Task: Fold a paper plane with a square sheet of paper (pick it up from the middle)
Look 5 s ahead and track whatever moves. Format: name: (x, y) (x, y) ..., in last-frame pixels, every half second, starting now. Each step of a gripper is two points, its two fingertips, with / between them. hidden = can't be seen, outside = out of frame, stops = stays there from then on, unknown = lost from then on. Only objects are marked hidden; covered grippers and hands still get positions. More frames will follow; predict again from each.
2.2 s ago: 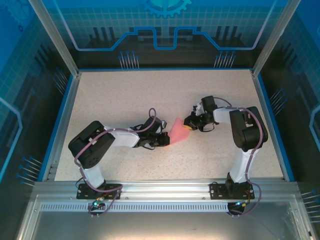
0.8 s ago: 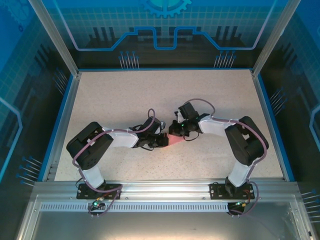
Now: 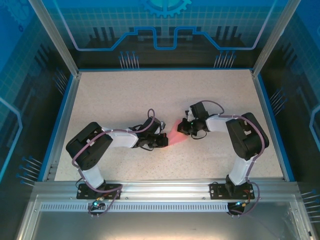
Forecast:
pink folded paper: (177, 134) (175, 134) (175, 135) (175, 135) (175, 133) (177, 123) (178, 118) (177, 116) (175, 115) (166, 118) (154, 122)
robot's left gripper: (167, 144)/(167, 144) (162, 145)/(166, 144) (162, 137)/(169, 136) (160, 137)/(167, 136) (159, 136)/(166, 135) (154, 131)/(164, 127) (159, 126)/(167, 122) (166, 126)/(169, 123) (168, 122)/(170, 121) (168, 122)/(169, 122) (151, 120)/(151, 120)
robot's right gripper: (178, 131)/(178, 131) (189, 117)/(193, 119) (180, 129)/(187, 132) (173, 133)/(179, 135) (172, 131)/(174, 133) (174, 122)/(174, 122) (177, 111)/(177, 111) (175, 110)/(175, 111) (173, 112)/(173, 112) (174, 112)/(177, 115) (186, 114)/(196, 118)

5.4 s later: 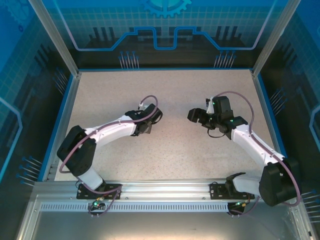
pink folded paper: (145, 125) (148, 125) (150, 125) (151, 125) (152, 125) (153, 125) (155, 125) (156, 125) stops
robot's left gripper: (139, 124)/(140, 124) (144, 129)/(148, 130) (145, 126)/(158, 128) (125, 130)/(139, 126) (122, 131)/(135, 125) (125, 130)/(137, 124) (137, 132)/(146, 126) (145, 133)/(150, 128) (148, 130)/(152, 126) stops
robot's right gripper: (189, 116)/(199, 120) (189, 116)/(200, 121) (187, 121)/(198, 125) (147, 126)/(156, 125) (149, 134)/(153, 133) (153, 134)/(154, 133) (158, 135)/(158, 135) (159, 135)/(159, 135) stops

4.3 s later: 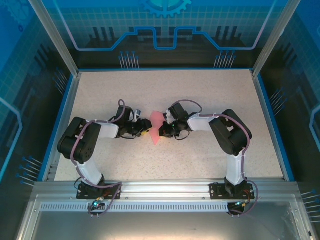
pink folded paper: (157, 126) (158, 125) (158, 126) (159, 126) (159, 126) (158, 126) (156, 125) (147, 126) stops
robot's right gripper: (159, 135)/(159, 135) (161, 135)/(161, 135) (160, 136)/(161, 136) (163, 132)/(167, 133) (162, 139)/(168, 136) (155, 144)/(159, 140) (154, 143)/(156, 141) (157, 141)/(157, 141) (157, 143)/(160, 139) (152, 139)/(157, 134) (151, 136)/(153, 134)

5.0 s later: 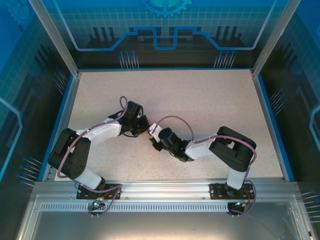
pink folded paper: (146, 127) (146, 129) (147, 130) (150, 130) (152, 128) (153, 127) (154, 125) stops
robot's left gripper: (148, 128)/(149, 128) (138, 126)/(144, 122) (132, 127)/(139, 122) (132, 126)/(139, 121) (136, 126)/(143, 122) (142, 127)/(148, 125) (148, 128)/(151, 127) (152, 126)/(154, 125) stops
robot's right gripper: (151, 136)/(153, 134) (151, 138)/(152, 137) (153, 137)/(153, 136) (154, 135)/(154, 135) (155, 134)/(155, 134) (156, 132)/(156, 132) (157, 130)/(157, 130) stops

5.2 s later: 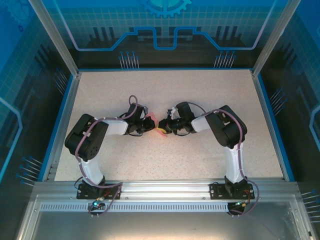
robot's right gripper: (157, 129)/(157, 129) (159, 131)/(161, 132) (161, 133)/(161, 133) stops

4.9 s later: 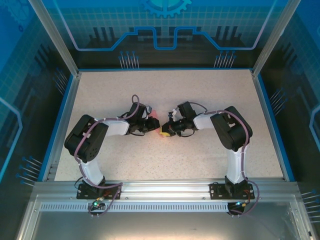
robot's left gripper: (156, 127)/(159, 126) (157, 126)/(160, 125) (158, 127)/(159, 126) (158, 128)/(159, 127) (159, 128)/(160, 127) (158, 128)/(160, 127) (159, 126)/(160, 126) (157, 121)/(158, 120) (158, 117)/(159, 116) stops
robot's right gripper: (160, 133)/(160, 133) (161, 133)/(161, 133) (162, 132)/(162, 132) (162, 132)/(162, 132) (167, 131)/(169, 132) (161, 131)/(165, 131) (162, 133)/(165, 133) (164, 131)/(168, 130) (160, 130)/(164, 129) (161, 129)/(161, 129) (160, 128)/(160, 128)

